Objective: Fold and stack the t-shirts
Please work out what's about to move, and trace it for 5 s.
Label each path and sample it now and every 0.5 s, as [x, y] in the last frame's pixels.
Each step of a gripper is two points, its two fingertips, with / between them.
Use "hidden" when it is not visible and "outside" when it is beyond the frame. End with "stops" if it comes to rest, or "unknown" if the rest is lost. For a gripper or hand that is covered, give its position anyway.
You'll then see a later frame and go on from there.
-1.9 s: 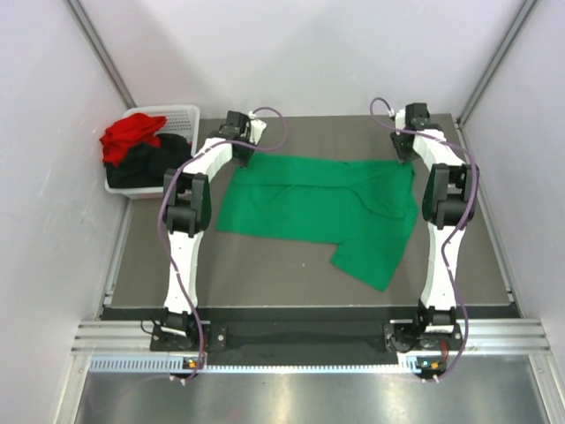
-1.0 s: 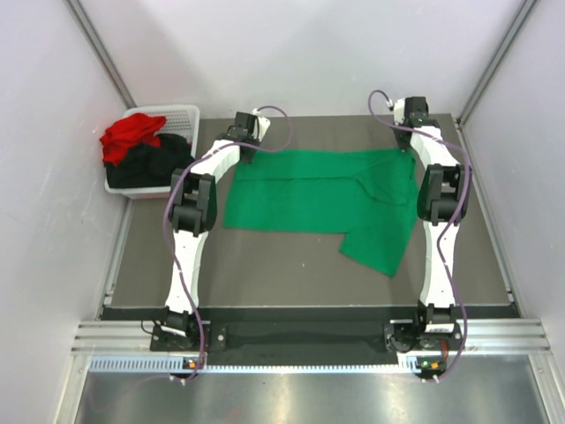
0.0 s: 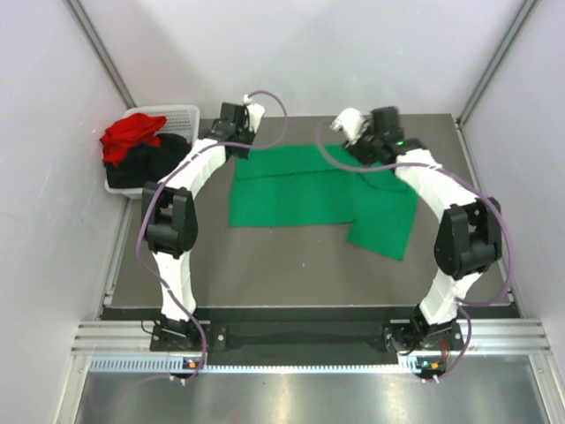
robot's left gripper: [244, 152]/[244, 152] [249, 189]/[249, 189] stops
robot's right gripper: [360, 157]/[368, 146] [348, 187]/[354, 179] [369, 182]/[375, 176] [375, 178]/[375, 178] [381, 164]/[386, 161] [380, 164]/[383, 161] [367, 182]/[369, 181] [368, 177]/[371, 174] [371, 176]/[375, 172] [373, 174]/[374, 173] [375, 168]/[375, 168]

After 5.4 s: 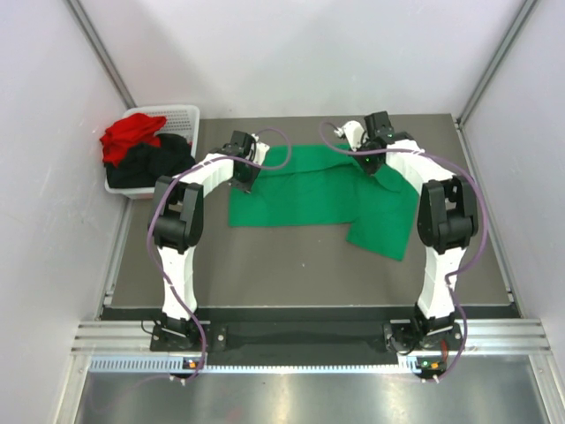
robot's left gripper: [248, 192]/[248, 192] [245, 181]/[245, 181] [238, 167]/[239, 167] [236, 162]/[236, 162] [232, 155]/[232, 155] [233, 156]/[233, 156] [248, 159]/[248, 159] [249, 161]/[249, 161] [247, 156]/[247, 156] [230, 144]/[241, 150] [230, 173]/[240, 178]
robot's right gripper: [365, 171]/[366, 171] [364, 173]/[371, 167] [389, 165]/[396, 162] [394, 168]/[400, 165] [395, 162]/[402, 158] [395, 165]/[403, 161] [395, 155]/[403, 151] [399, 157]/[405, 154] [400, 156]/[407, 152] [402, 188]/[409, 178] [391, 245]/[391, 239]

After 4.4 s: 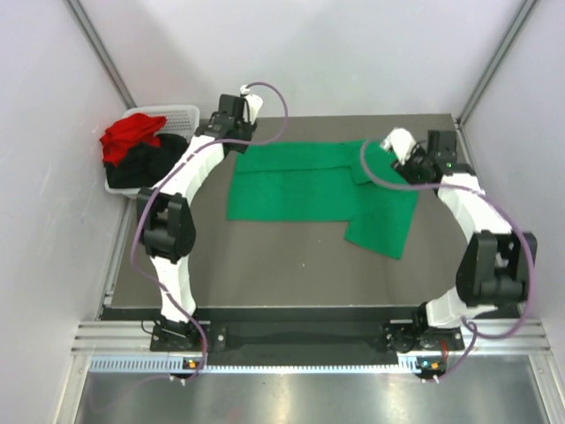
green t-shirt: [333, 186] [333, 186] [333, 186] [333, 186] [332, 186] [328, 182] [327, 180] [327, 180] [327, 180] [327, 179] [326, 173]
robot's left gripper: [230, 140]/[242, 146] [230, 173]/[241, 178] [229, 174]/[240, 179] [228, 173]/[239, 179] [224, 188]/[233, 193] [214, 199]/[219, 200] [222, 211]/[230, 212] [224, 214]/[231, 215] [230, 217]/[233, 218] [229, 213]/[229, 213] [227, 186]/[227, 186]
robot's right gripper: [406, 177]/[415, 167] [390, 242]/[390, 236] [398, 257]/[398, 248] [397, 264]/[396, 254] [397, 255]/[397, 255] [394, 203]/[394, 203] [392, 205]/[392, 205] [391, 204]/[391, 204] [390, 202]/[390, 202] [391, 198]/[391, 198] [400, 171]/[400, 171]

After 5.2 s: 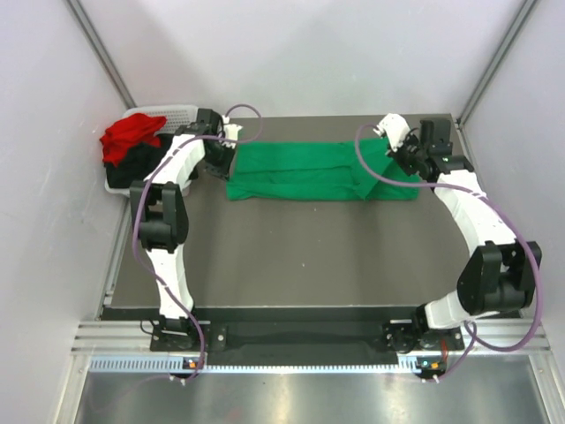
robot's left gripper: [228, 180]/[228, 180] [232, 173]/[232, 173] [237, 168]/[237, 168] [236, 166]/[236, 166] [235, 164]/[235, 164] [233, 165]/[233, 165] [234, 156]/[239, 158] [252, 177]/[252, 177] [250, 183]/[250, 183] stops
robot's right gripper: [401, 159]/[401, 159] [399, 148]/[399, 148] [395, 139]/[395, 139] [395, 135]/[395, 135] [395, 134]/[395, 134] [399, 132]/[399, 132] [392, 135]/[399, 130] [367, 163]/[371, 158] [365, 175]/[371, 168] [362, 174]/[367, 168] [361, 167]/[366, 162]

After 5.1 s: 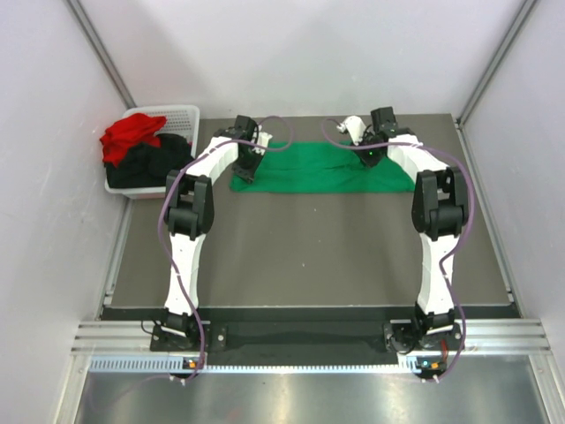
green t-shirt: [325, 166] [325, 166] [325, 166] [325, 166] [325, 166] [325, 166] [325, 166] [325, 166] [324, 171] [322, 179] [320, 194]
robot's left gripper: [251, 183]/[251, 183] [251, 183]/[251, 183] [247, 173]/[251, 176] [244, 172]/[246, 175] [246, 177]/[248, 179] [243, 184]/[245, 186] [240, 180]/[244, 184] [238, 189]/[241, 194] [236, 190]/[236, 190] [244, 226]/[244, 226] [264, 257]/[264, 257]
robot's right gripper: [363, 163]/[364, 162] [352, 145]/[352, 145] [350, 137]/[356, 131] [358, 155]/[359, 153] [364, 158]/[365, 157] [360, 148]/[361, 147] [347, 133]/[352, 128] [355, 134]/[361, 128] [356, 147]/[362, 141] [359, 169]/[365, 164] [374, 170]/[380, 166]

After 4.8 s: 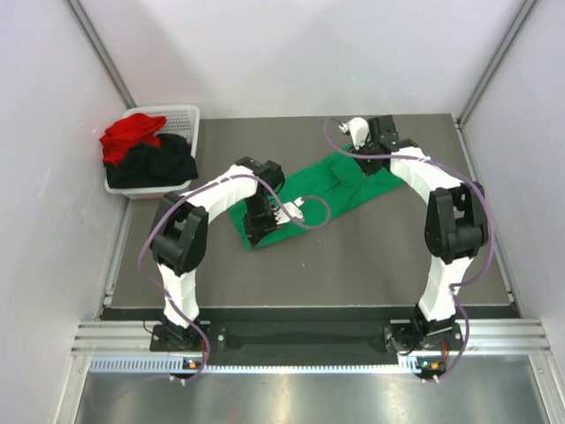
green t-shirt: [320, 190] [321, 199] [324, 206] [320, 217] [317, 218] stops
robot's left gripper: [253, 247]/[253, 247] [273, 265]/[273, 265] [288, 282]/[288, 282] [312, 304]/[312, 306] [328, 269]/[328, 277] [302, 275]/[303, 281] [311, 279]/[312, 283] [320, 277]/[322, 281] [323, 275]/[324, 279] [330, 247]/[331, 253] [331, 276]/[332, 283]
robot's right gripper: [364, 170]/[370, 165] [377, 176]/[382, 173] [365, 164]/[369, 161] [338, 158]/[343, 153] [373, 140]/[382, 135] [360, 167]/[368, 162] [358, 162]/[365, 158] [351, 150]/[357, 146] [350, 149]/[357, 143] [369, 138]/[378, 132] [364, 158]/[373, 153]

